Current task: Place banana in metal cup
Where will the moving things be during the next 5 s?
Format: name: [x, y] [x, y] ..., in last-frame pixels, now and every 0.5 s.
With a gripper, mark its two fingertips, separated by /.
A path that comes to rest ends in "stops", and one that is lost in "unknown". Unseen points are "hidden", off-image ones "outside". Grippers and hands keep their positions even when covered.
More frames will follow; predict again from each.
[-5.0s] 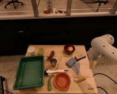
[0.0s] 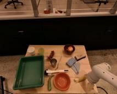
yellow banana: [81, 79] [83, 79] [84, 79] [84, 79] [84, 79] [84, 80] [84, 80] [83, 80] [83, 78] [84, 76] [84, 74]
robot's right gripper: [88, 90]/[85, 77] [88, 88]/[85, 80] [88, 85]/[87, 83] [89, 86]/[87, 80] [90, 89]/[85, 76] [89, 89]/[83, 75] [89, 89]/[82, 75] [86, 86]/[82, 77] [85, 81]/[84, 80] [85, 79]/[85, 78] [85, 76]/[84, 76]

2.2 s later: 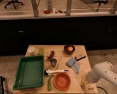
yellow banana: [84, 80] [84, 80] [83, 80] [83, 80] [83, 78] [84, 76] [83, 74] [80, 73] [78, 71] [75, 70] [72, 69]
robot's right gripper: [90, 89]/[84, 75] [89, 89]/[83, 75] [88, 88]/[82, 75] [85, 84]/[83, 78] [85, 80]/[84, 79] [85, 78]/[85, 77] [84, 75]/[84, 74] [80, 73]/[80, 72] [78, 70]/[78, 69] [76, 68]/[75, 67] [72, 65]/[72, 65]

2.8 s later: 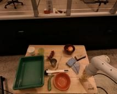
yellow banana: [84, 74] [81, 73] [79, 72] [76, 71] [74, 70] [71, 68] [68, 67] [66, 66] [63, 65] [61, 64] [58, 63]
robot's right gripper: [85, 76]/[84, 76] [82, 74]/[82, 73] [80, 71]/[79, 70] [77, 68]/[76, 67] [73, 66]/[73, 65] [70, 64]/[69, 64] [66, 64]/[66, 63] [64, 63]/[64, 63] [61, 63]/[60, 62] [59, 63]/[58, 62] [58, 63]/[58, 62]

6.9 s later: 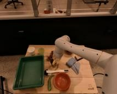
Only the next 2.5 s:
yellow banana: [55, 62] [52, 61] [52, 61] [52, 61] [52, 61] [54, 63]
robot's right gripper: [55, 61]/[55, 61] [53, 61]/[52, 61] [53, 61]/[52, 61] [54, 63]/[51, 60] [58, 64]/[48, 58] [58, 64]/[48, 58]

